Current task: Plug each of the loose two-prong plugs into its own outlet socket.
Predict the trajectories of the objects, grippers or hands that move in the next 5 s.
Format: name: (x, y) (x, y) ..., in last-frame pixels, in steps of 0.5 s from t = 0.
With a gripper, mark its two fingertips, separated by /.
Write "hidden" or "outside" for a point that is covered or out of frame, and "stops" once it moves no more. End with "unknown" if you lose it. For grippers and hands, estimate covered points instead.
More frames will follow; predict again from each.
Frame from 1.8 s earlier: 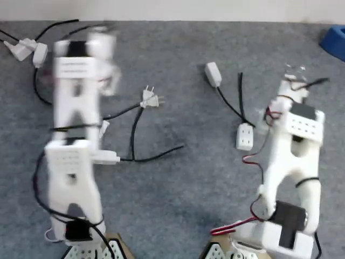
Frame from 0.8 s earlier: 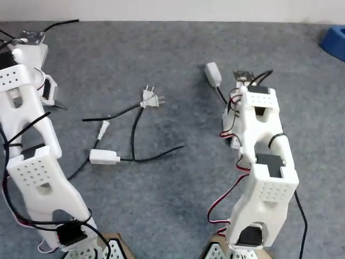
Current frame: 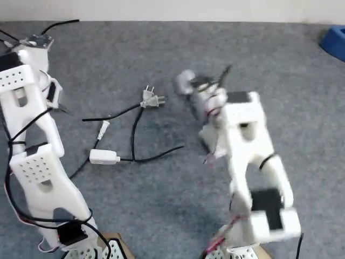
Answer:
white two-prong plug with black cord: (130, 108) (120, 118) (120, 118) (120, 118) (120, 118) (120, 118) (120, 118) (120, 118) (120, 118) (143, 125) (172, 134)
white multi-outlet socket with black cord: (206, 126) (171, 172) (175, 175) (179, 178) stops
white outlet socket with black cord: (195, 100) (177, 109) (177, 109) (177, 109) (177, 109) (177, 109) (177, 109) (177, 109) (177, 109) (179, 109) (181, 108)
left gripper: (72, 115)/(74, 111) (71, 114)/(73, 110) (70, 115)/(72, 111) (70, 116)/(72, 112) (94, 124)/(99, 119) (118, 132)/(126, 126) (133, 136)/(143, 131) (133, 136)/(141, 133) (133, 138)/(139, 136) (158, 141)/(163, 141) (190, 144)/(193, 146)
right gripper: (205, 128)/(211, 125) (176, 179)/(181, 175) (180, 182)/(186, 178) (184, 186)/(190, 180) (199, 173)/(208, 169) (213, 160)/(225, 157) (222, 152)/(235, 150) (223, 152)/(235, 150) (229, 151)/(242, 150) (248, 157)/(260, 158) (270, 164)/(281, 168)

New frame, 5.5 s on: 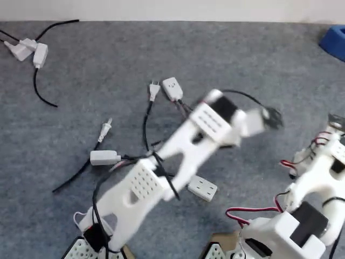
white two-prong plug with black cord: (201, 142) (226, 161) (226, 163) (226, 163) (226, 163) (226, 163) (226, 163) (226, 162) (226, 160) stops
left gripper: (221, 147)/(223, 152) (232, 152)/(236, 156) (171, 114)/(178, 108) (109, 104)/(114, 96) (100, 108)/(105, 100) (99, 109)/(104, 101) (97, 109)/(102, 102) (95, 110)/(100, 103) (95, 110)/(100, 103) (95, 110)/(100, 103) (93, 111)/(97, 103)
right gripper: (292, 172)/(302, 178) (307, 180)/(316, 187) (272, 162)/(283, 166) (236, 144)/(255, 143) (229, 155)/(251, 157) (236, 159)/(247, 171) (242, 160)/(244, 177) (246, 160)/(247, 176) (247, 158)/(248, 171) (245, 157)/(246, 170) (243, 157)/(244, 171)

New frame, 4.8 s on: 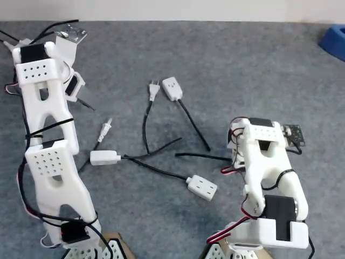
white two-prong plug with black cord: (226, 159) (226, 159) (228, 156) (232, 153) (236, 161) (246, 152) (257, 176) (268, 205) (289, 202) (307, 201) (307, 203)
white multi-outlet socket with black cord: (179, 178) (179, 178) (179, 178) (180, 180) (188, 195) (195, 207) (195, 207) (195, 207) (195, 207) (195, 207) (195, 203)
left gripper: (94, 111)/(99, 103) (90, 111)/(95, 103) (87, 111)/(92, 103) (82, 112)/(86, 104) (80, 113)/(85, 105) (87, 120)/(92, 113) (115, 145)/(123, 141) (149, 175)/(157, 174) (168, 194)/(175, 195) (181, 204)/(190, 201) (190, 209)/(198, 202)
right gripper: (243, 157)/(244, 172) (244, 157)/(244, 169) (247, 155)/(247, 165) (249, 149)/(251, 156) (235, 138)/(241, 139) (226, 134)/(232, 128) (232, 166)/(237, 160) (251, 182)/(259, 178) (286, 176)/(294, 177) (309, 175)/(317, 178) (310, 178)/(317, 181)

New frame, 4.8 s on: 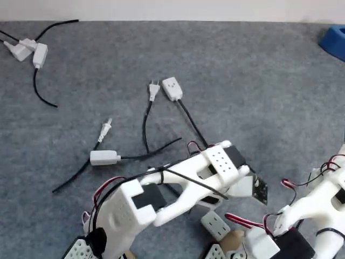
white two-prong plug with black cord: (308, 203) (306, 204) (306, 204) (293, 196) (269, 170) (240, 139) (212, 108) (203, 86) (204, 88) (200, 112) (201, 120)
white multi-outlet socket with black cord: (195, 207) (197, 199) (186, 173) (161, 151) (158, 171) stops
white outlet socket with black cord: (127, 154) (127, 154) (127, 154) (111, 156) (108, 160) stops
left gripper: (189, 213)/(197, 205) (192, 202)/(198, 197) (184, 175)/(190, 171) (161, 154)/(166, 151) (151, 182)/(159, 189) (116, 136)/(127, 138) (81, 89)/(95, 88) (69, 69)/(84, 66) (72, 63)/(91, 59) (75, 56)/(105, 51) (65, 72)/(104, 70)
right gripper: (311, 177)/(319, 180) (308, 178)/(316, 182) (306, 179)/(314, 182) (292, 171)/(299, 174) (261, 147)/(269, 146) (223, 119)/(231, 116) (185, 91)/(193, 87) (173, 69)/(181, 64) (182, 66)/(190, 61) (188, 85)/(196, 80) (186, 93)/(194, 89)

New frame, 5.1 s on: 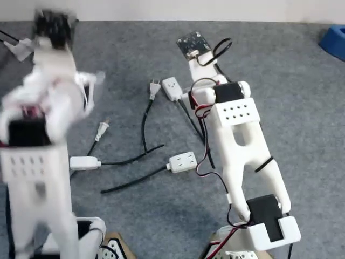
white two-prong plug with black cord: (201, 121) (188, 140) (181, 143) (174, 146) (171, 148) (171, 151) (170, 168) (170, 196) (170, 223) stops
left gripper: (62, 76)/(103, 74) (93, 108)/(134, 114) (106, 105)/(142, 118) (119, 102)/(151, 122) (124, 108)/(156, 127) (117, 114)/(155, 128) (105, 115)/(146, 124) (90, 113)/(132, 117) (75, 110)/(119, 110) (72, 109)/(116, 108) (71, 109)/(115, 108)
right gripper: (186, 95)/(194, 90) (172, 114)/(180, 109) (163, 124)/(170, 118) (154, 134)/(161, 128) (150, 141)/(157, 134) (150, 143)/(157, 135) (151, 153)/(159, 146) (153, 169)/(164, 164) (155, 185)/(168, 181) (153, 198)/(168, 194) (155, 203)/(169, 199)

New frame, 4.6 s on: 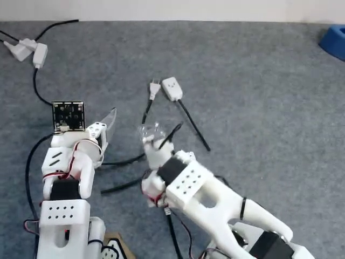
white two-prong plug with black cord: (170, 223) (170, 223) (170, 223) (170, 223) (170, 223) (170, 223) (178, 212) (188, 198) (208, 162) (180, 141) (168, 148)
left gripper: (72, 109)/(115, 108) (71, 109)/(115, 108) (70, 109)/(114, 108) (70, 109)/(114, 107) (68, 109)/(112, 107) (67, 109)/(111, 107) (66, 109)/(111, 107) (66, 109)/(111, 106) (63, 105)/(109, 105) (70, 101)/(117, 106) (95, 87)/(140, 101)
right gripper: (153, 201)/(168, 197) (155, 204)/(169, 200) (157, 207)/(170, 203) (158, 209)/(171, 206) (159, 208)/(171, 205) (160, 206)/(170, 204) (164, 194)/(173, 191) (168, 179)/(176, 175) (185, 142)/(192, 137) (160, 122)/(167, 116) (146, 133)/(153, 127)

